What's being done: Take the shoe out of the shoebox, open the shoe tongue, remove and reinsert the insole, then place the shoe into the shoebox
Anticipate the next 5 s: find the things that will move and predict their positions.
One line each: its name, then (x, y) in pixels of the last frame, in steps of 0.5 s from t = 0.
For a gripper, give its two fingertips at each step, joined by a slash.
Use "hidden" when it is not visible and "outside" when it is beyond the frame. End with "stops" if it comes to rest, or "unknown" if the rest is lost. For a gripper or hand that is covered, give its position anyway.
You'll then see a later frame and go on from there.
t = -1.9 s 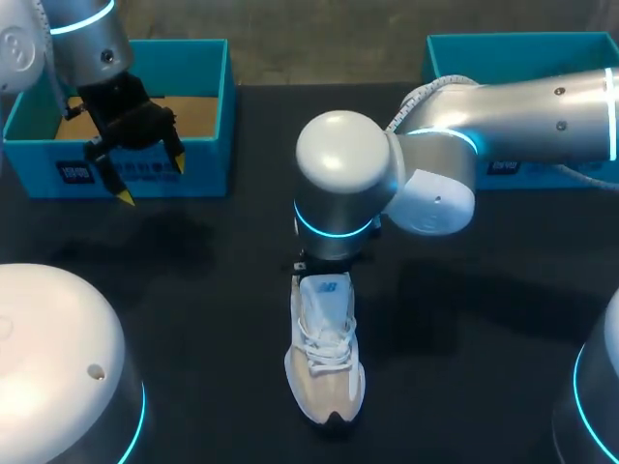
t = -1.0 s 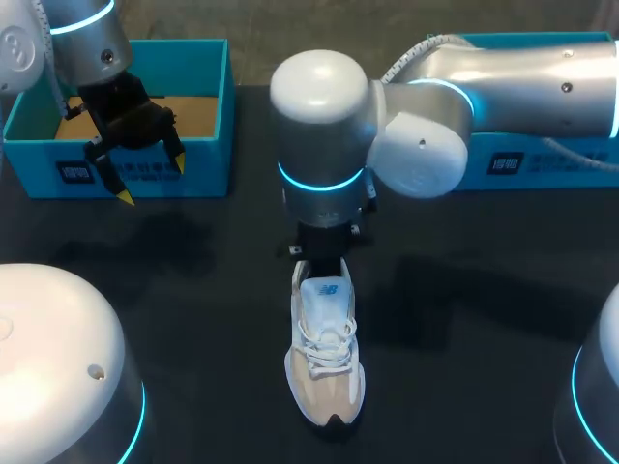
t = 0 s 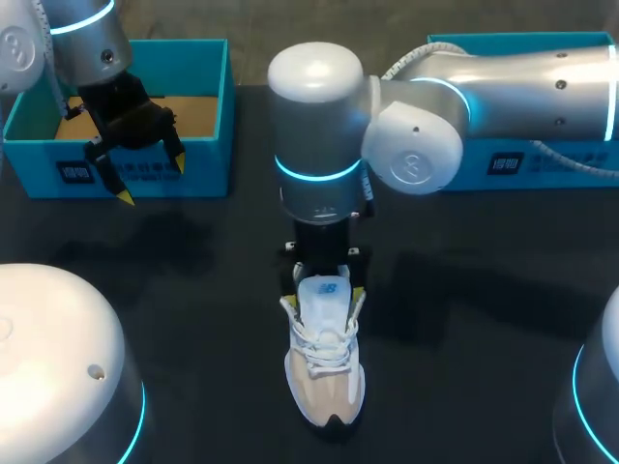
robot's right gripper: (299, 303)/(348, 297) (289, 308)/(343, 301) (285, 305)/(340, 300) (292, 300)/(347, 295) (291, 306)/(349, 301) (317, 317)/(343, 314) (316, 319)/(333, 317) (317, 303)/(333, 301) (316, 298)/(334, 296) (311, 299)/(331, 295) (303, 287)/(331, 274)

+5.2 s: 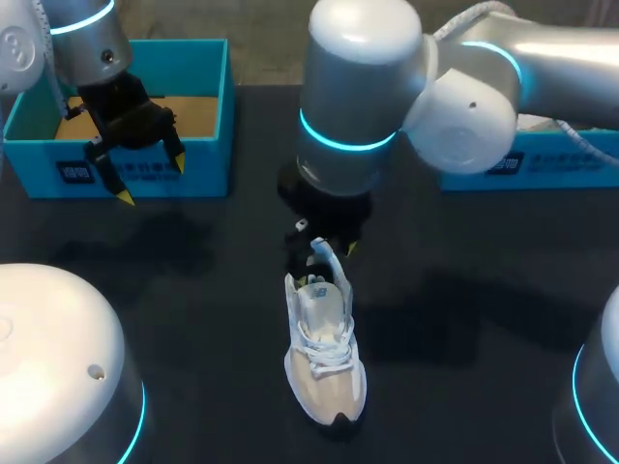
white and beige sneaker: (324, 334) (324, 334) (324, 334) (324, 334) (324, 334) (324, 334) (333, 324) (340, 301) (347, 279) (353, 276) (375, 236)
robot's left gripper: (176, 173)/(133, 201) (176, 172)/(133, 201) (175, 172)/(133, 201) (154, 158)/(123, 191) (138, 149)/(121, 182) (103, 141)/(106, 171) (92, 141)/(102, 168) (92, 141)/(102, 168) (92, 141)/(102, 168) (90, 141)/(102, 167) (50, 136)/(84, 148)
robot's right gripper: (302, 280)/(339, 255) (310, 288)/(331, 247) (319, 273)/(313, 227) (317, 264)/(309, 220) (317, 266)/(308, 225) (318, 267)/(310, 237) (310, 253)/(308, 245) (310, 247)/(309, 241) (326, 207)/(326, 202) (334, 203)/(334, 197) (359, 170)/(359, 165)

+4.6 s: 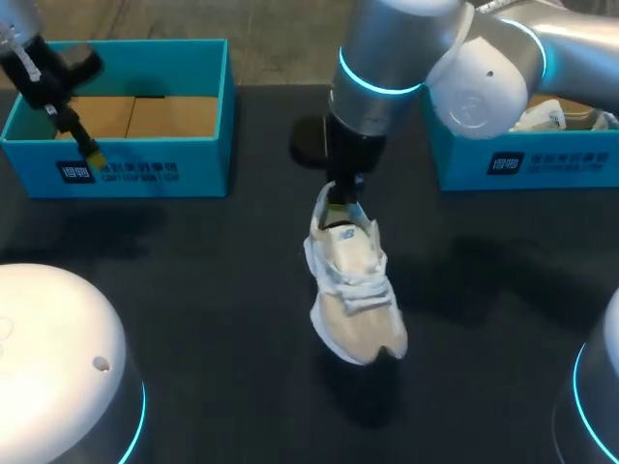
white and beige sneaker: (354, 276) (380, 225) (402, 178) (432, 144) (465, 102) (489, 61) (499, 44) (506, 34) (519, 28) (515, 17) (518, 25)
robot's left gripper: (84, 141)/(101, 163) (40, 136)/(77, 144) (17, 133)/(65, 135) stops
robot's right gripper: (333, 205)/(332, 200) (366, 157)/(367, 151) (407, 98)/(407, 93) (408, 91)/(409, 86) (454, 28)/(454, 22) (467, 2)/outside outside outside (580, 2)/(585, 0) (587, 4)/(593, 3) (592, 10)/(598, 9)

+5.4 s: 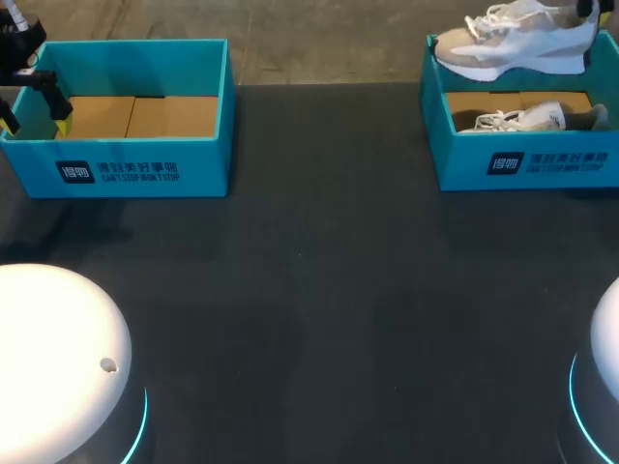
white and beige sneaker: (519, 41) (524, 45) (527, 45) (532, 49) (532, 58) (530, 65) (528, 71) (522, 68) (521, 71) stops
robot's right gripper: (591, 25)/(597, 23) (594, 31)/(600, 30) (597, 30)/(603, 29) (604, 40)/(610, 39) (601, 49)/(607, 49) (601, 57)/(607, 56) (598, 59)/(604, 59) (592, 56)/(598, 55) (591, 60)/(596, 60) (590, 62)/(596, 62) (593, 65)/(599, 64)

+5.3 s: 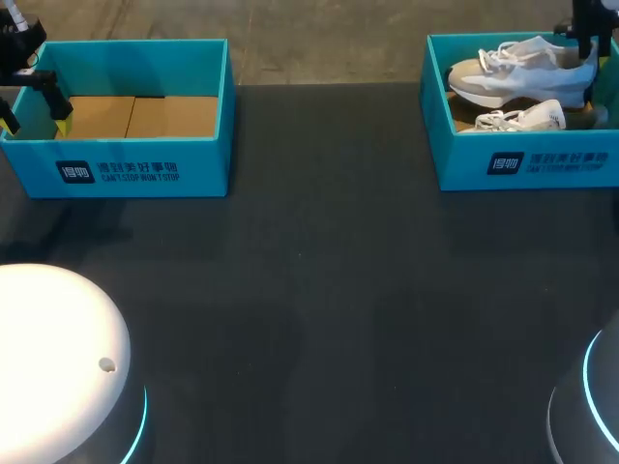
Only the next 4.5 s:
white and beige sneaker: (524, 73) (524, 76) (523, 81) (519, 83) (517, 87) stops
robot's right gripper: (593, 65)/(599, 65) (595, 70)/(600, 69) (593, 75)/(599, 75) (585, 78)/(591, 77) (582, 83)/(587, 83) (581, 87)/(586, 86) (580, 89)/(586, 89) (569, 87)/(597, 85) (562, 69)/(607, 68) (565, 60)/(612, 61)

